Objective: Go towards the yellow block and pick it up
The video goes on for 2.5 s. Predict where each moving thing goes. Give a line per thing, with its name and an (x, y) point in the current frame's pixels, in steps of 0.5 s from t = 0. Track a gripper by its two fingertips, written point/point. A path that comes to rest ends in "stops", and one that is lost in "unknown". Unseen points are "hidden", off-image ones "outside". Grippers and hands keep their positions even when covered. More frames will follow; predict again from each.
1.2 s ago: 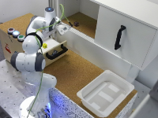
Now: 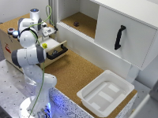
gripper: (43, 37)/(35, 41) (45, 37)/(37, 41) (47, 38)/(40, 41) (49, 40)/(42, 42) (49, 41)/(42, 44) (48, 42)/(44, 44)

